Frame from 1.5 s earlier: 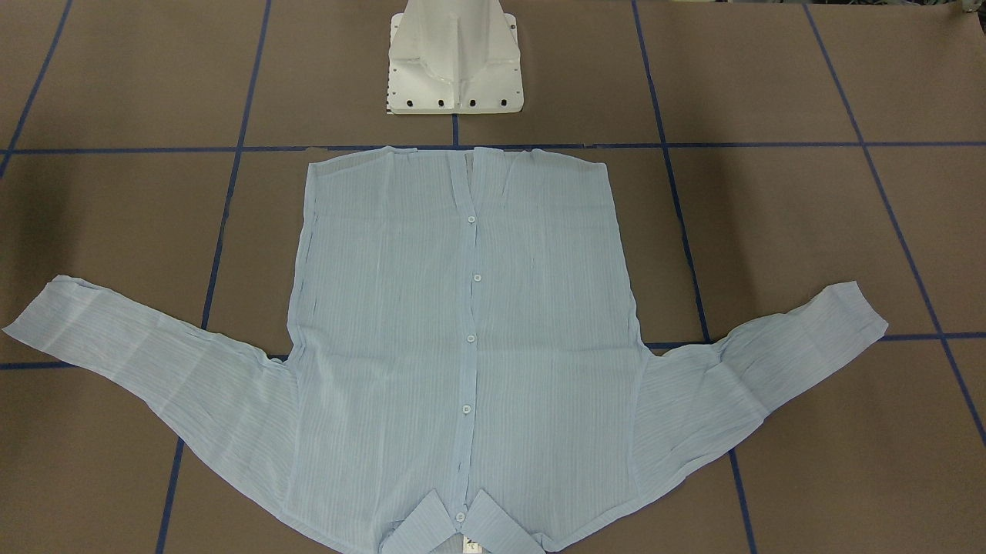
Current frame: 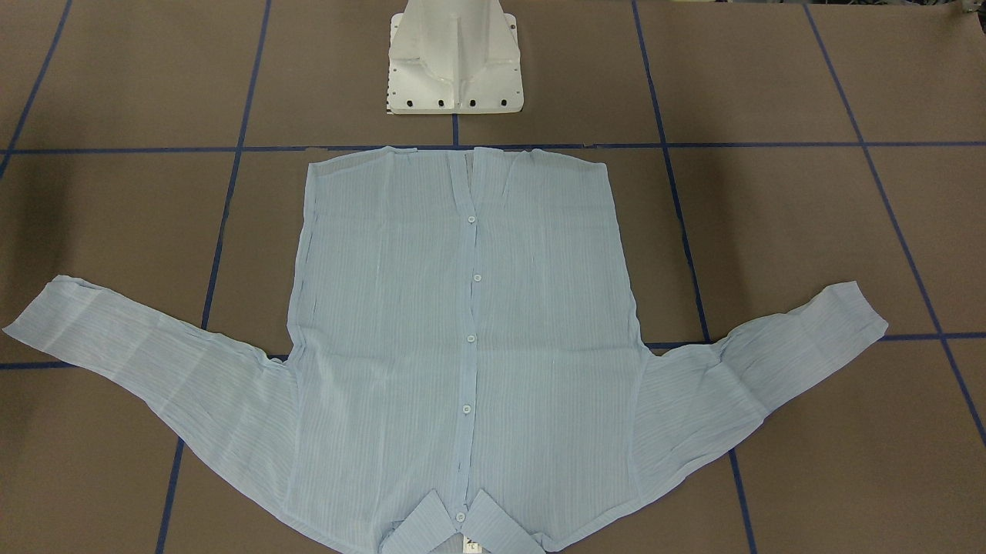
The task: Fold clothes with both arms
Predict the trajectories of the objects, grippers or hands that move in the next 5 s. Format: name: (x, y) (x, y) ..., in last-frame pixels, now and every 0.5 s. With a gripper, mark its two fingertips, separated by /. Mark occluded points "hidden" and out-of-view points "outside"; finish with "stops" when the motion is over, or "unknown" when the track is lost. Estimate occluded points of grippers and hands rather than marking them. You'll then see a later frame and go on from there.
robot's right gripper: outside outside outside outside (3, 336)/outside (14, 338)/outside (28, 332)/outside (28, 331)/outside (23, 331)/(1, 329) (27, 329)/(27, 329) (73, 327)/(73, 327)

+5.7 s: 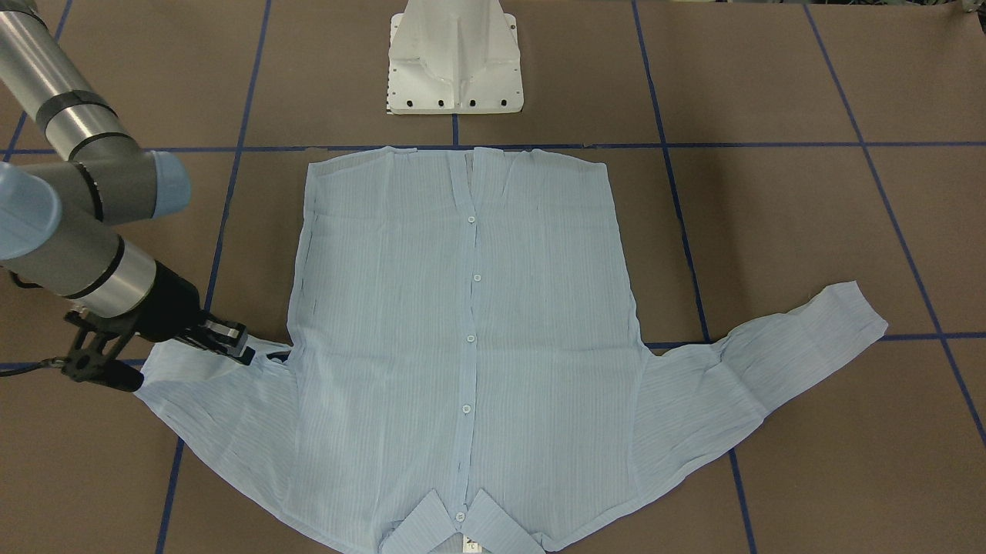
light blue button-up shirt: (478, 366) (490, 363) (496, 362) stops
robot's left gripper: outside outside outside outside outside outside/(978, 234) (983, 287)/(928, 281) (969, 331)/(918, 329) (922, 335)/(879, 331) (905, 322)/(872, 320) (897, 322)/(866, 319)
robot's right gripper: (248, 358)/(248, 358) (353, 382)/(353, 382) (495, 385)/(495, 385) (565, 374)/(565, 374) (587, 378)/(587, 378) (603, 386)/(582, 381) (613, 381)/(551, 366) (487, 377)/(435, 359) (358, 359)/(310, 343) (343, 353)/(295, 338) (341, 352)/(293, 337)

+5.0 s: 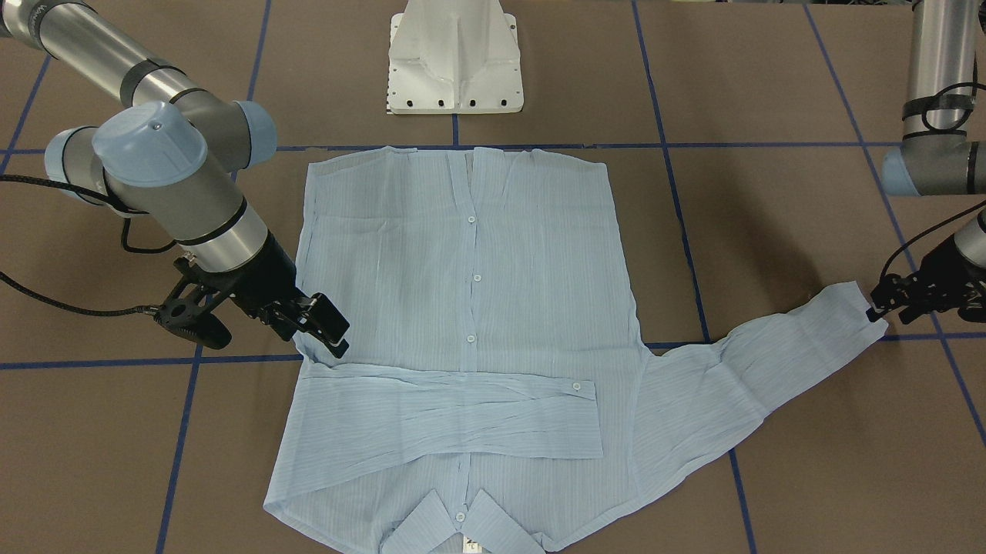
light blue button-up shirt: (501, 360) (501, 360) (501, 360) (499, 360) (495, 360) (487, 359) (477, 358) (468, 357) stops
robot's left gripper: (897, 321)/(867, 319) (892, 323)/(866, 321) (884, 323)/(872, 322) (873, 325)/(873, 325) (831, 341)/(831, 341) (674, 344)/(674, 344) (538, 345)/(537, 345) (440, 356)/(439, 356) (407, 359)/(407, 359) (381, 356)/(380, 356) (396, 342)/(347, 351)
robot's right gripper: (341, 352)/(293, 337) (340, 352)/(293, 337) (340, 351)/(292, 336) (337, 346)/(289, 329) (290, 340)/(240, 327) (216, 335)/(164, 325) (184, 335)/(130, 324) (168, 335)/(115, 323) (162, 332)/(109, 321) (158, 331)/(106, 320) (183, 321)/(132, 311)

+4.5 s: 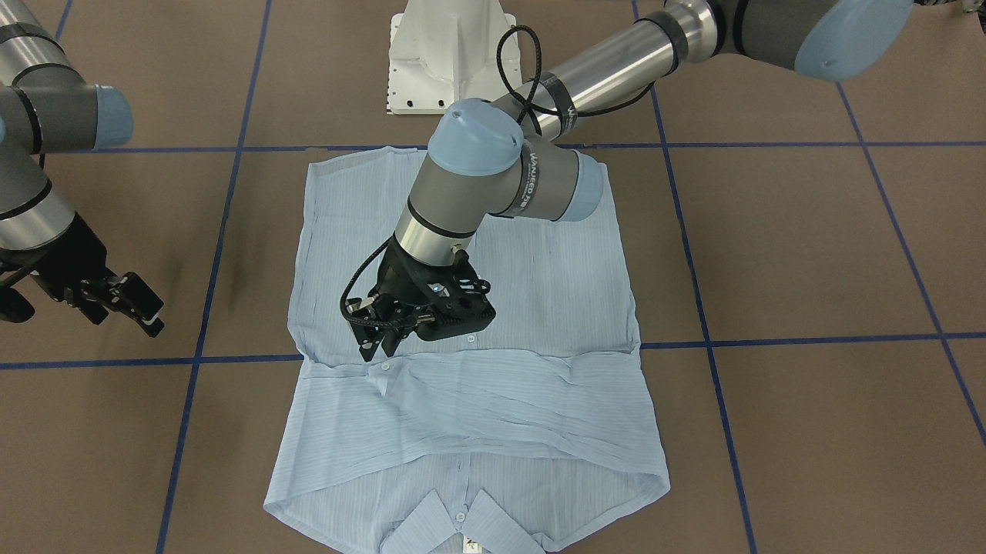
robot's left gripper: (379, 355)/(377, 356) (400, 340)/(348, 349) (477, 289)/(434, 292) (566, 246)/(530, 243) (585, 237)/(552, 233) (591, 241)/(558, 238) (591, 242)/(558, 239) (591, 242)/(558, 239) (590, 241)/(557, 239) (593, 211)/(554, 210) (595, 167)/(556, 172)
robot's right gripper: (158, 331)/(106, 320) (190, 318)/(139, 308) (268, 255)/(224, 245) (311, 204)/(276, 190) (322, 176)/(288, 160) (327, 171)/(296, 158) (329, 173)/(305, 162) (318, 171)/(316, 170) (315, 170)/(315, 170) (313, 163)/(313, 163) (310, 158)/(309, 158)

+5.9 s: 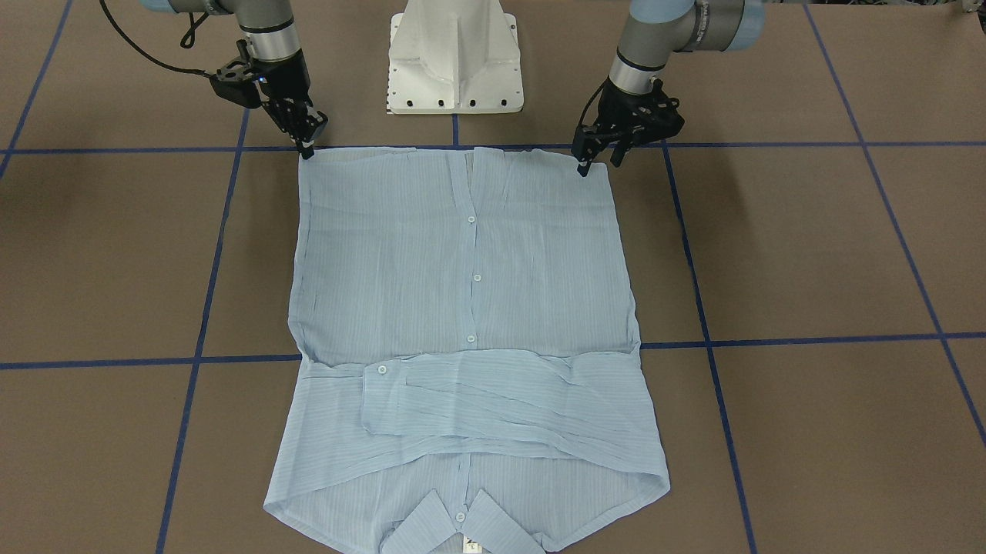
light blue button-up shirt: (467, 356) (467, 356) (467, 356) (467, 356) (467, 356) (467, 356) (465, 343) (462, 326) (461, 316) (461, 322) (461, 328)
robot's left gripper: (613, 167)/(582, 175) (616, 171)/(586, 180) (612, 170)/(586, 178) (609, 170)/(586, 176) (607, 170)/(589, 176) (597, 167)/(596, 167) (587, 141)/(587, 141) (575, 104)/(575, 104) (578, 97)/(577, 97) (588, 128)/(588, 128) (609, 143)/(609, 143)
robot's right gripper: (308, 158)/(308, 158) (308, 158)/(308, 158) (310, 155)/(309, 155) (310, 155)/(310, 155) (310, 155)/(310, 155) (310, 155)/(310, 155) (293, 146)/(293, 146) (293, 125)/(293, 125) (293, 120)/(293, 120) (294, 139)/(294, 139) (270, 159)/(270, 159)

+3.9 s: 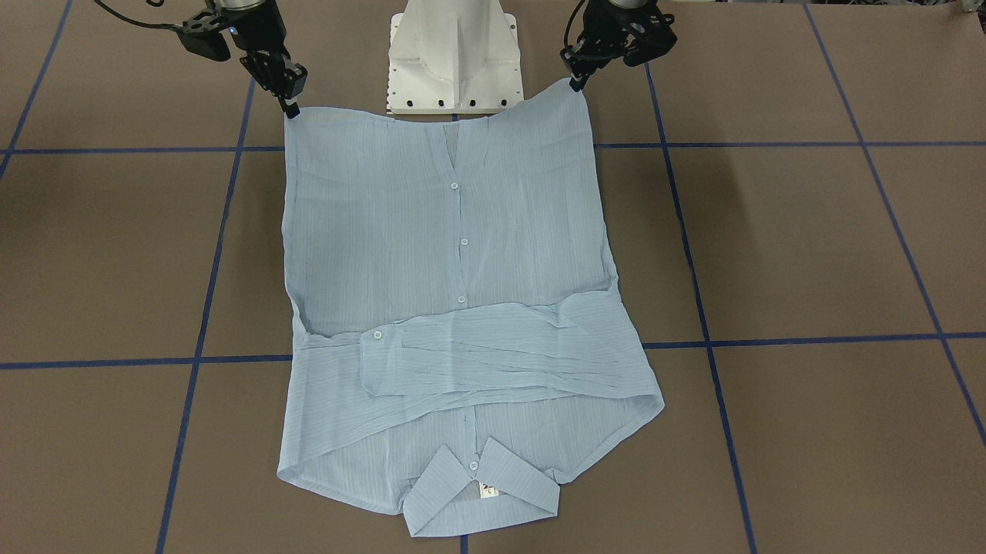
light blue button-up shirt: (461, 314) (461, 320) (461, 326) (463, 342) (467, 367) (468, 380) stops
robot's left gripper: (575, 90)/(575, 90) (584, 121)/(584, 121) (602, 140)/(602, 140) (616, 175)/(616, 175) (642, 272)/(641, 272) (661, 345)/(661, 345) (662, 388)/(662, 388) (666, 405)/(666, 405) (666, 407)/(666, 407) (669, 406)/(661, 409) (678, 398)/(650, 410)
robot's right gripper: (294, 118)/(294, 118) (296, 134)/(296, 133) (279, 153)/(279, 153) (264, 202)/(264, 202) (272, 284)/(272, 283) (270, 369)/(270, 368) (276, 414)/(276, 414) (273, 443)/(273, 442) (272, 450)/(272, 450) (280, 457)/(276, 446) (294, 423)/(281, 396)

